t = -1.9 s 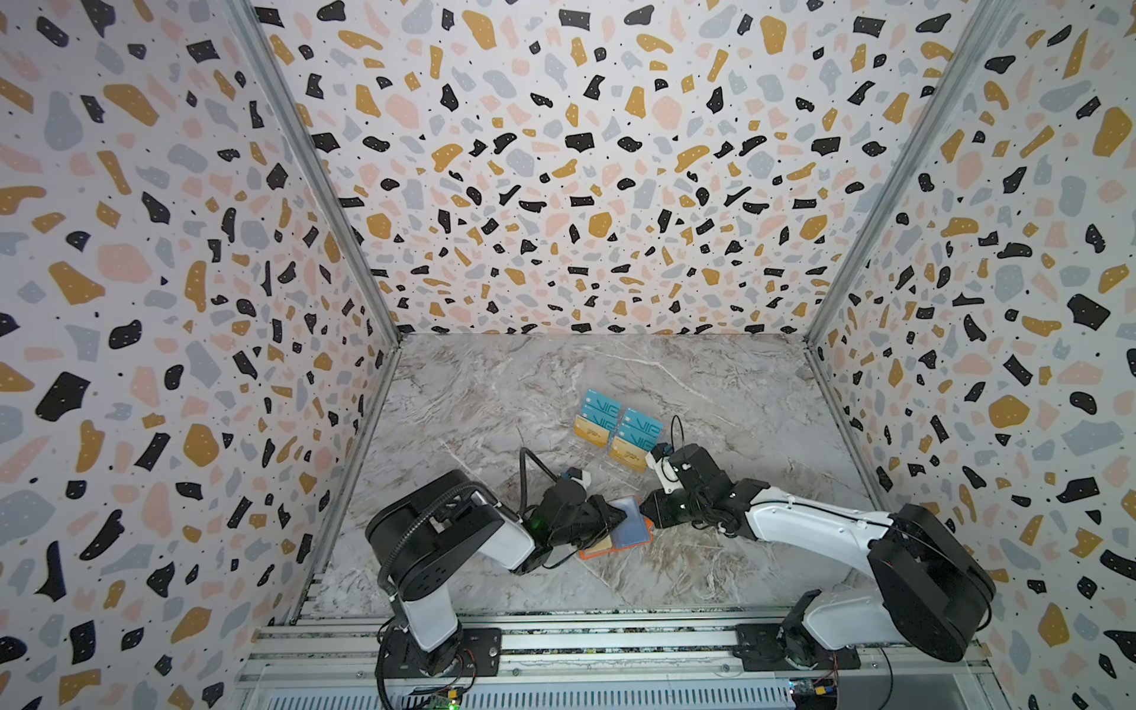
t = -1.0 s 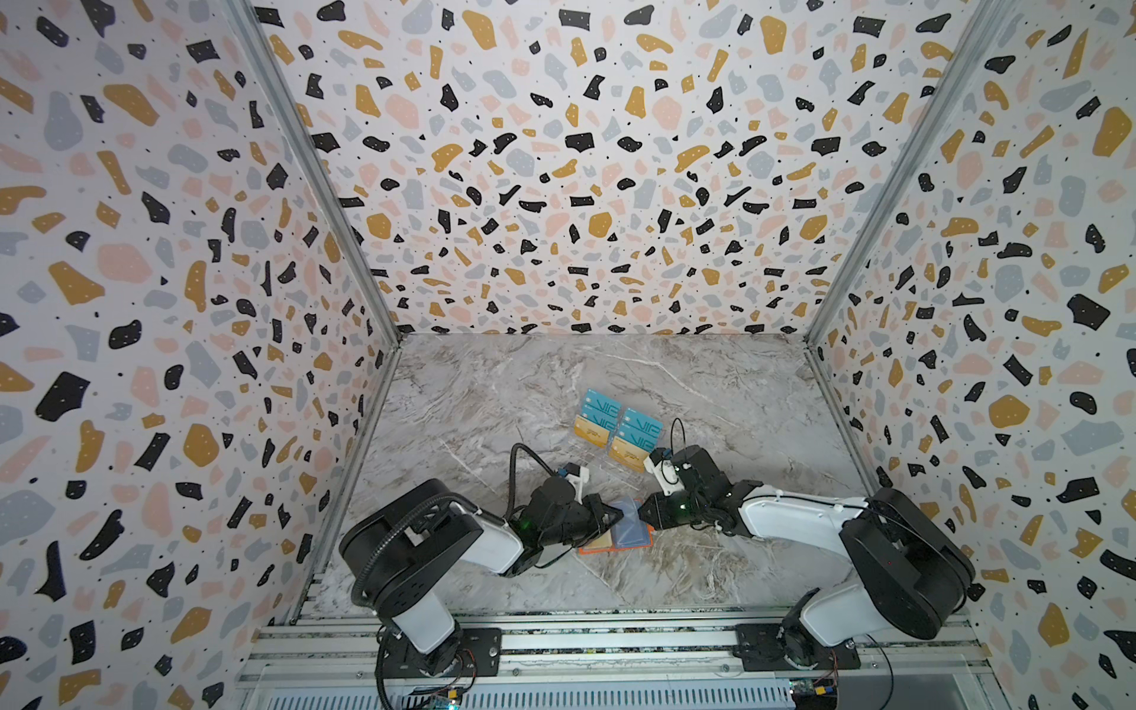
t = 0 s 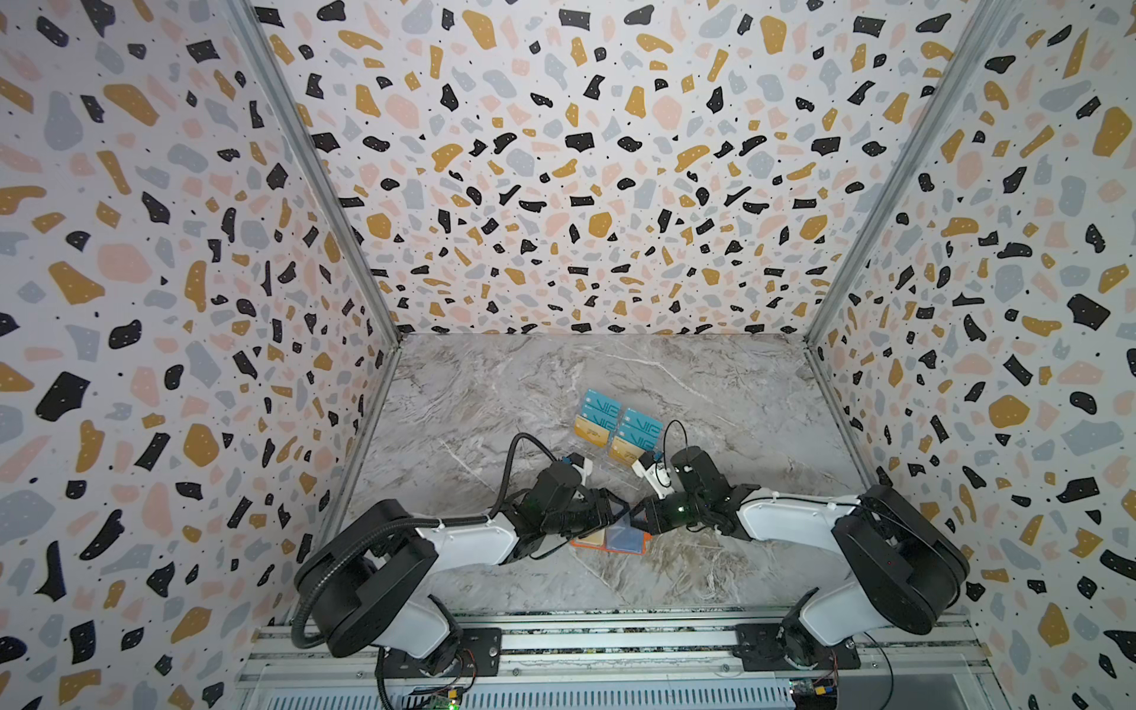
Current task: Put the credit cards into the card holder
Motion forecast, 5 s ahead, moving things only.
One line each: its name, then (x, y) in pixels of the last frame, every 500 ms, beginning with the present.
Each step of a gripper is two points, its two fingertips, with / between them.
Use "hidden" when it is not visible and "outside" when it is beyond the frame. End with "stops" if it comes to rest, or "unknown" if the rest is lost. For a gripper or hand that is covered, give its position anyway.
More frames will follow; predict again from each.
robot's left gripper: (610, 516)/(628, 508) (591, 521)/(609, 516) (568, 496)/(581, 490) (574, 510)/(586, 505) (591, 518)/(599, 515) (586, 528)/(593, 526) stops
robot's right gripper: (624, 521)/(626, 520) (621, 525)/(624, 525) (604, 530)/(607, 529) (600, 534)/(602, 533) (598, 527)/(600, 526) (615, 451)/(621, 448) (621, 445)/(628, 441) (621, 446)/(630, 440) (621, 437)/(630, 431) (623, 445)/(631, 439) (624, 445)/(626, 443)

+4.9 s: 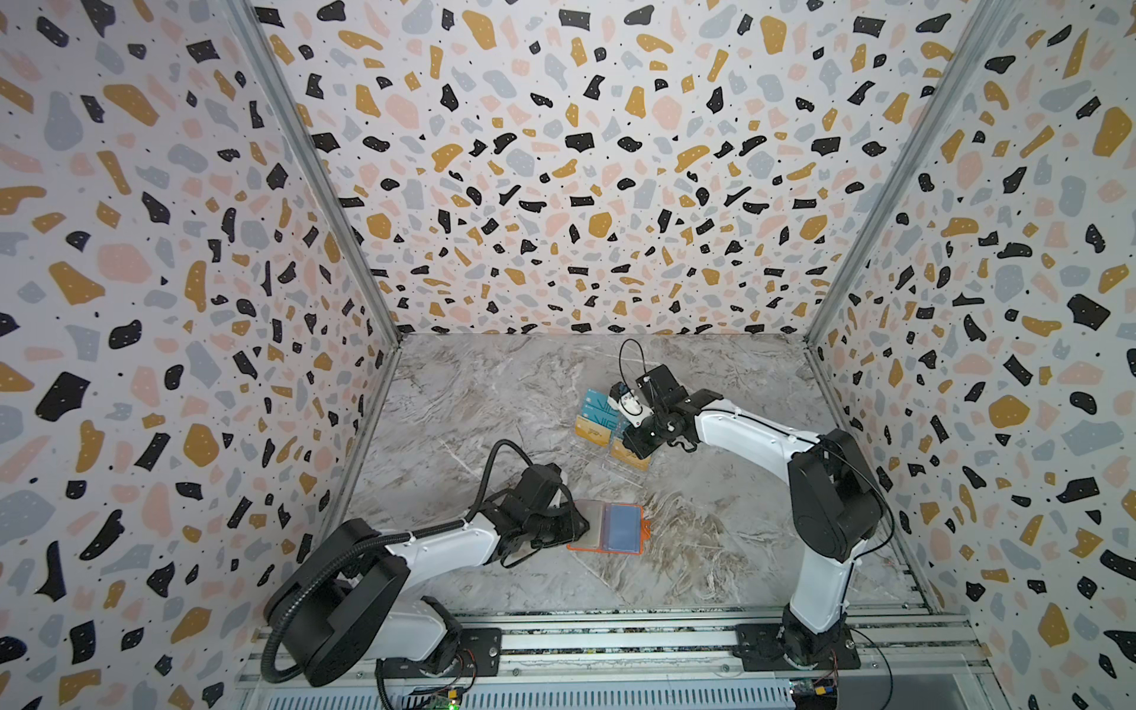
yellow credit card: (630, 453) (629, 450) (628, 449) (628, 446) (627, 436) (628, 498) (619, 521) stops
robot's right gripper: (623, 445)/(627, 442) (623, 445)/(624, 444) (623, 443)/(623, 443) (624, 438)/(624, 438) (626, 423)/(626, 423) (633, 486)/(633, 486) (624, 509)/(624, 509) stops

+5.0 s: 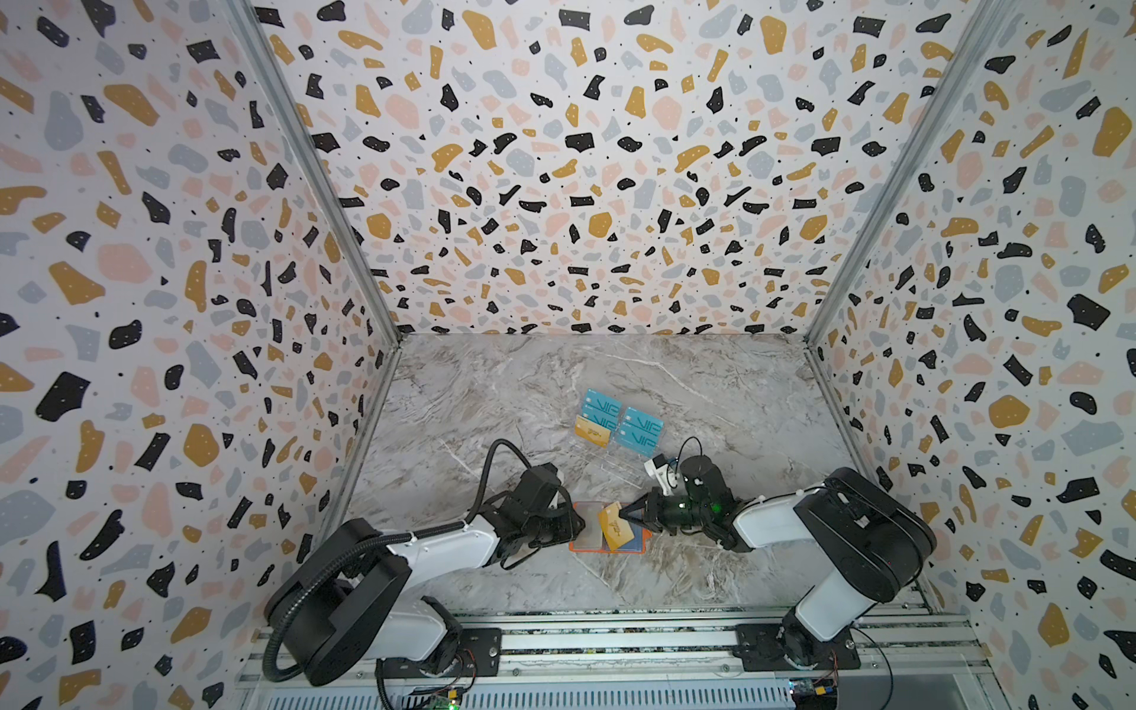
yellow credit card: (616, 527) (612, 525) (612, 524) (609, 524) (603, 525) (599, 526) (595, 527) stops
robot's right gripper: (620, 514)/(620, 514) (617, 514)/(617, 514) (618, 513)/(618, 513) (617, 512)/(617, 512) (609, 517)/(609, 517) (606, 519)/(619, 522) (598, 535)/(613, 534) (586, 536)/(602, 534) stops

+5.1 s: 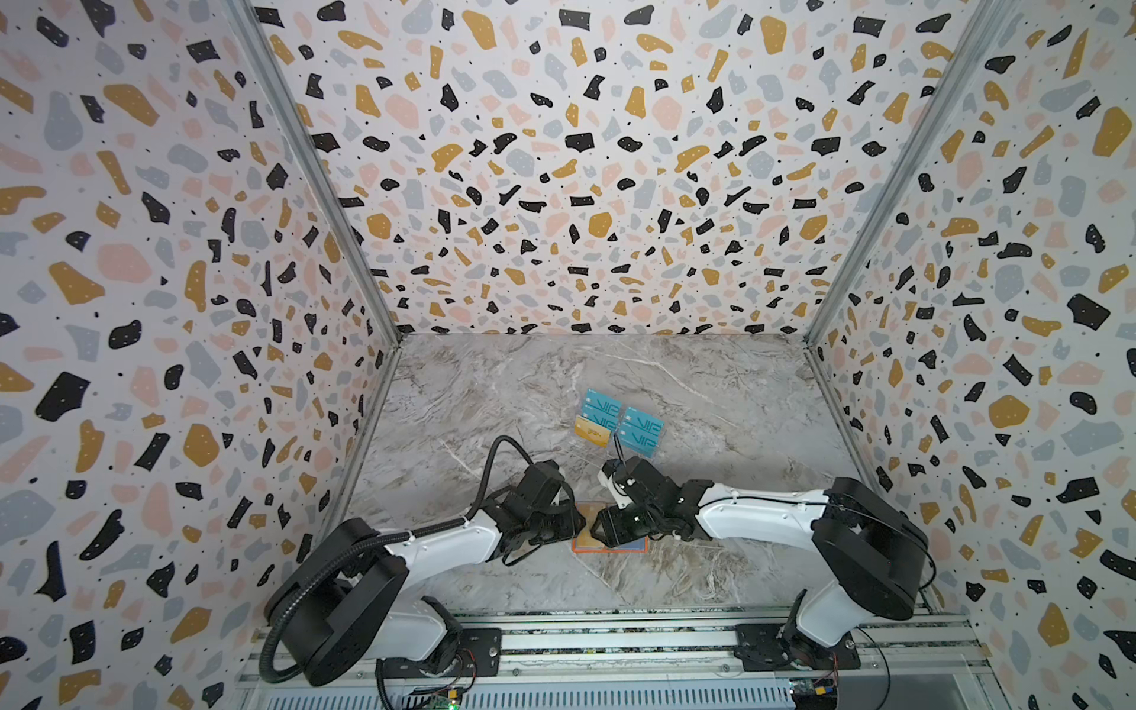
robot's left gripper: (575, 525)/(585, 522) (561, 497)/(576, 494) (602, 492)/(612, 490) (615, 512)/(624, 511) (615, 522)/(624, 520) (612, 519)/(624, 517) (616, 521)/(628, 519) (622, 526)/(631, 522) (622, 518)/(628, 515) stops
robot's right gripper: (592, 533)/(611, 527) (613, 514)/(630, 508) (619, 506)/(624, 504) (627, 526)/(630, 524) (631, 530)/(633, 530) (631, 530)/(632, 530) (631, 530)/(632, 530) (630, 530)/(631, 529) (635, 515)/(636, 515) (644, 515)/(645, 515) (651, 517)/(651, 517)

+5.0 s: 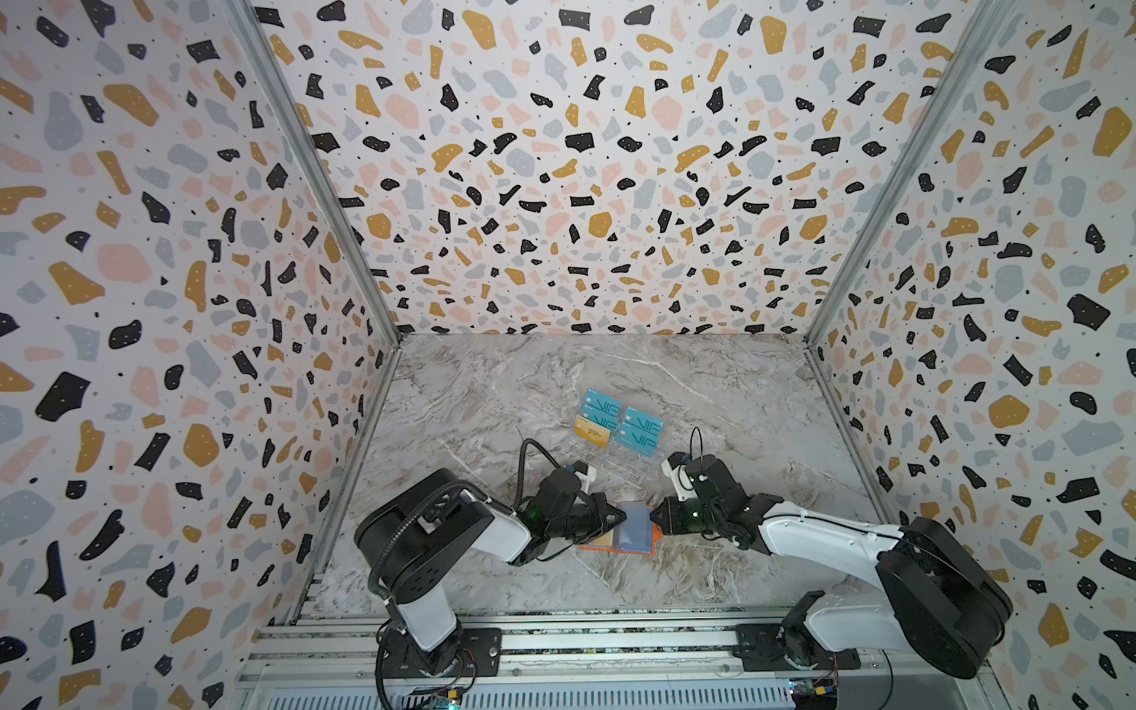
robot's left gripper: (625, 517)/(625, 517) (626, 518)/(626, 518) (616, 519)/(633, 509) (592, 504)/(603, 498) (600, 513)/(603, 512) (600, 524)/(602, 524) stops
robot's right gripper: (651, 517)/(651, 517) (638, 522)/(639, 522) (629, 526)/(630, 526) (610, 526)/(610, 526) (606, 529)/(607, 528) (602, 500)/(603, 500) (582, 420)/(587, 418) (583, 420)/(589, 416) (584, 427)/(587, 425) (586, 427)/(586, 427) (587, 411)/(587, 411)

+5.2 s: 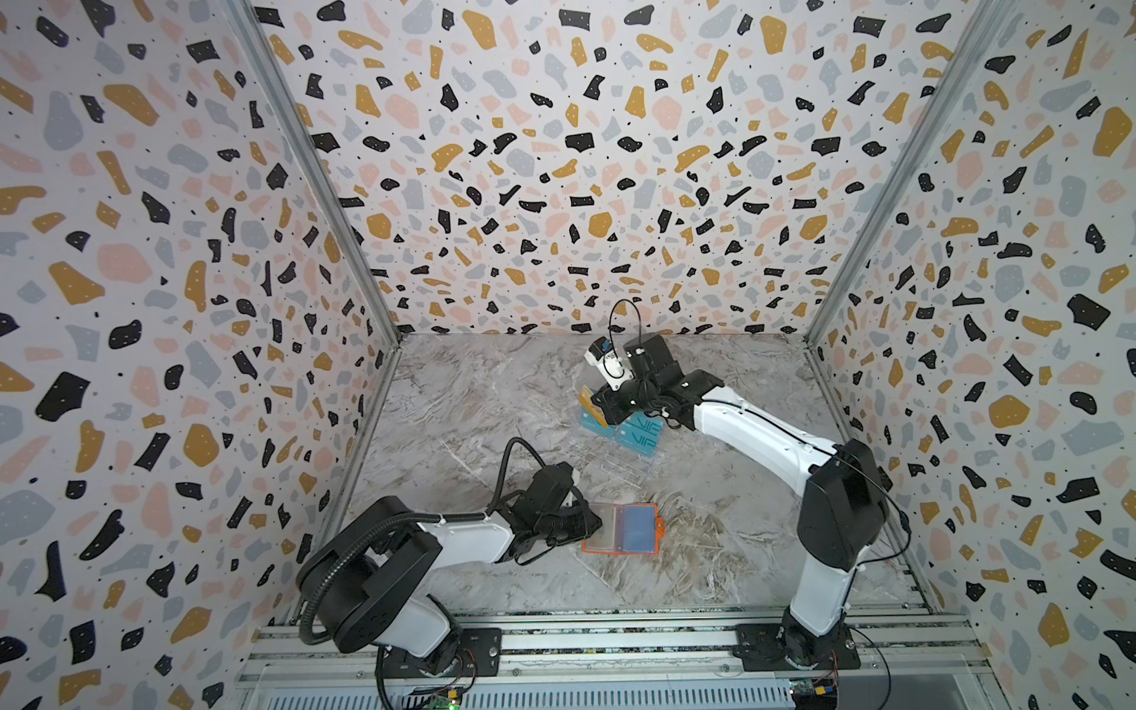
yellow credit card: (593, 406) (628, 481) (633, 523) (630, 529) (630, 530) (628, 529) (627, 531) (627, 538) (621, 531) stops
robot's right gripper: (593, 399)/(593, 399) (634, 484)/(634, 484) (634, 517)/(634, 517) (633, 522)/(633, 522) (633, 524)/(633, 524) (631, 522)/(631, 522) (630, 525)/(630, 525) (631, 529)/(631, 530) (626, 520)/(626, 520) stops

